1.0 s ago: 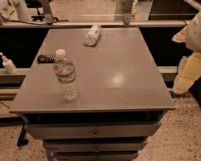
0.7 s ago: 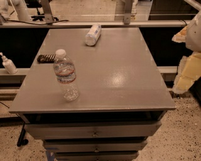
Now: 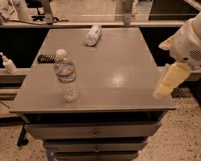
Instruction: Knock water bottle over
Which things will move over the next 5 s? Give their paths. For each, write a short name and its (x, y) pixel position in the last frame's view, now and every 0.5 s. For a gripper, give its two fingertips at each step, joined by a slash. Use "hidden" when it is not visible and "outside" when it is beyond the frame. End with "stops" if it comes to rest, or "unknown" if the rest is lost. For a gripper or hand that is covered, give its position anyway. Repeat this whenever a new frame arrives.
clear water bottle with red-edged label: (66, 76) (66, 76) (66, 76) (66, 76) (66, 76) (66, 72) (74, 64) (81, 57) (88, 63) (90, 65) (91, 67)
robot gripper with yellow fingers: (156, 96)/(160, 47) (121, 101)/(133, 56) (93, 101)/(112, 59) (66, 101)/(92, 62) (49, 94)/(70, 65) (53, 85)/(64, 70) (65, 73)/(69, 64) (76, 68)/(78, 58) (87, 75)/(87, 63) (89, 77)/(89, 64) (91, 78)/(90, 66)

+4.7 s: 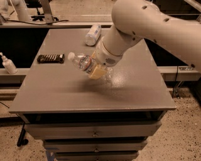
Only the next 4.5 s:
clear water bottle with red-edged label: (91, 66) (91, 68) (93, 75) (94, 81) (95, 83) (95, 82) (95, 81) (95, 77) (95, 74) (94, 74)
robot gripper with yellow fingers: (90, 77)/(90, 65) (91, 79)/(91, 67) (95, 87)/(94, 73) (99, 99)/(91, 68) (103, 106)/(90, 69) (106, 109)/(89, 70) (113, 101)/(96, 64) (123, 87)/(109, 49) (133, 81)/(120, 43) (141, 78)/(130, 41)

